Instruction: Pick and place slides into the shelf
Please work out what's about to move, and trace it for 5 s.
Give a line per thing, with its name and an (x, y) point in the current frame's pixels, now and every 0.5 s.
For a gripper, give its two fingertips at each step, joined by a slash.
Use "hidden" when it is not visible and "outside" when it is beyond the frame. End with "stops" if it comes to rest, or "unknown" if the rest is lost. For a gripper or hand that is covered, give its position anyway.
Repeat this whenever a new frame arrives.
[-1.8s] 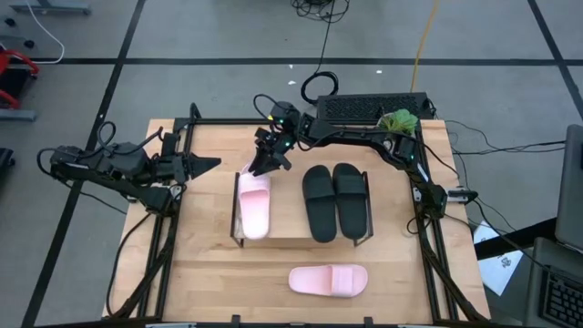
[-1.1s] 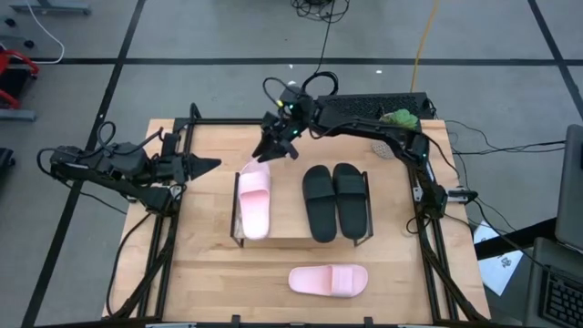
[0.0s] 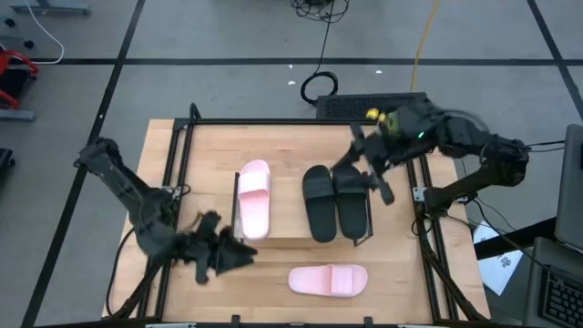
robot's left gripper: (258, 253)/(254, 261) (305, 297)/(309, 309) (327, 309)/(332, 323) (327, 305)/(333, 317) (312, 314)/(320, 324) (329, 303)/(336, 309) (338, 288)/(346, 294) (328, 292)/(336, 297) (332, 286)/(341, 291) (328, 284)/(337, 289) (340, 289)/(348, 293)
robot's right gripper: (336, 185)/(330, 171) (357, 205)/(349, 192) (407, 211)/(394, 197) (409, 215)/(396, 201) (406, 217)/(394, 202) (408, 217)/(396, 203) (423, 213)/(411, 199) (426, 211)/(414, 198) (420, 214)/(408, 200) (418, 214)/(406, 200) (414, 215)/(402, 201)

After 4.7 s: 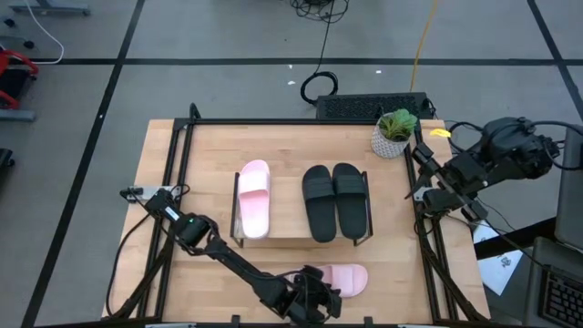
pink slide: (328, 280) (329, 284) (328, 283) (323, 251) (319, 204) (314, 189) (310, 167) (310, 137) (314, 117) stops
robot's left gripper: (332, 285)/(341, 290) (341, 290)/(344, 292) (346, 301)/(346, 301) (322, 267)/(322, 267) (332, 206)/(332, 206) (327, 194)/(327, 194) (320, 173)/(320, 173) (323, 144)/(323, 144) (327, 122)/(327, 122) (327, 120)/(327, 120) (327, 131)/(327, 131)
robot's right gripper: (416, 215)/(405, 201) (413, 216)/(401, 202) (413, 216)/(402, 202) (417, 213)/(405, 199) (426, 210)/(413, 195) (424, 206)/(412, 191) (365, 168)/(363, 153) (351, 156)/(347, 147) (338, 161)/(333, 153) (337, 166)/(326, 153) (328, 162)/(319, 147)

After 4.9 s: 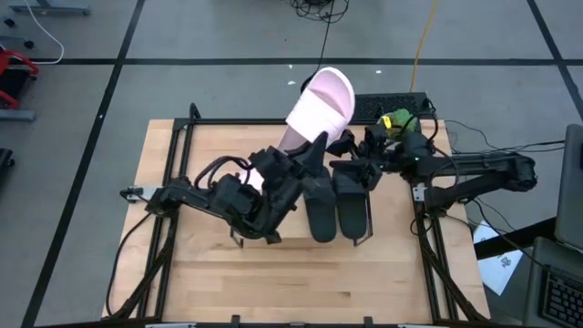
pink slide: (315, 119) (322, 123) (322, 131) (324, 137) (325, 144) (323, 147) (320, 151) (315, 160) (305, 194) (302, 193) (301, 185)
robot's left gripper: (325, 132)/(325, 132) (332, 131)/(332, 131) (334, 137)/(334, 137) (338, 146)/(338, 146) (340, 153)/(340, 153) (342, 159)/(342, 159) (332, 172)/(336, 174) (315, 190)/(319, 193) (287, 196)/(293, 199) (277, 240)/(281, 245) (296, 262)/(297, 263)
robot's right gripper: (330, 162)/(321, 147) (324, 163)/(315, 147) (321, 165)/(313, 149) (325, 177)/(314, 158) (322, 175)/(315, 163) (320, 171)/(317, 167) (323, 173)/(320, 170) (321, 175)/(318, 172) (317, 208)/(315, 207) (314, 203)/(311, 202) (314, 200)/(312, 199)

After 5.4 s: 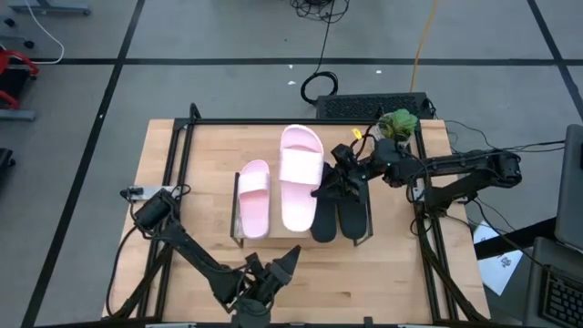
pink slide: (301, 178) (304, 163) (305, 157) (305, 157) (306, 153) (309, 153) (309, 157) (310, 161) (309, 168) (306, 183) (308, 194)
robot's left gripper: (299, 247)/(300, 247) (303, 237)/(303, 236) (303, 236)/(304, 236) (303, 235)/(305, 235) (301, 220)/(305, 218) (298, 204)/(303, 203) (303, 193)/(307, 192) (307, 197)/(308, 197) (303, 204)/(304, 204) (297, 220)/(299, 220) (305, 232)/(306, 232)
robot's right gripper: (311, 193)/(308, 191) (309, 173)/(307, 171) (314, 174)/(311, 172) (313, 173)/(311, 171) (312, 170)/(310, 168) (316, 169)/(314, 167) (316, 177)/(314, 174) (318, 176)/(315, 173) (330, 186)/(320, 181) (353, 177)/(339, 171) (396, 143)/(381, 135)

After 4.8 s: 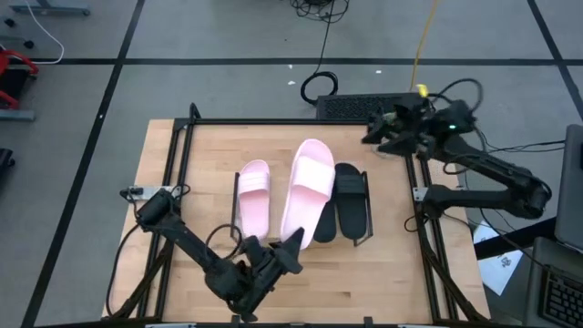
pink slide: (307, 193) (309, 196) (310, 199) (311, 200) (311, 197) (311, 198) (312, 196) (314, 194) (315, 192) (303, 189) (292, 186)
robot's left gripper: (300, 228)/(301, 228) (307, 232)/(308, 232) (308, 232)/(309, 231) (308, 231)/(309, 231) (308, 229)/(309, 228) (307, 230)/(308, 229) (308, 229)/(309, 229) (308, 229)/(309, 229) (300, 246)/(305, 247) (272, 264)/(279, 273) (257, 275)/(263, 287)
robot's right gripper: (376, 149)/(361, 143) (409, 149)/(393, 140) (367, 149)/(356, 144) (331, 136)/(320, 133) (322, 147)/(312, 145) (322, 148)/(312, 147) (321, 153)/(311, 152) (315, 157)/(312, 157) (314, 154)/(313, 154) (303, 160)/(302, 160) (282, 156)/(281, 156)

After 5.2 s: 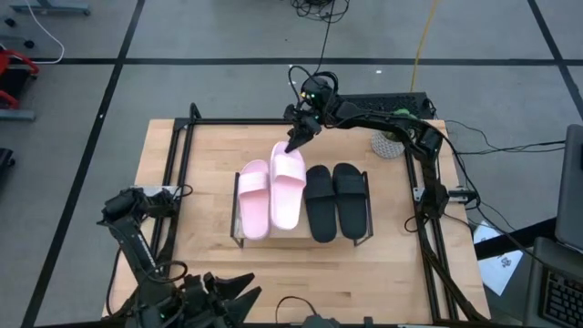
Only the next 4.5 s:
pink slide: (287, 185) (289, 190) (288, 193) (288, 197) stops
robot's left gripper: (254, 276)/(260, 289) (241, 261)/(248, 276) stops
robot's right gripper: (285, 152)/(284, 153) (285, 158)/(285, 159) (289, 163)/(289, 163) (288, 165)/(288, 164) (286, 169)/(286, 169) (287, 167)/(287, 166) (287, 165)/(286, 164) (288, 167)/(286, 164) stops

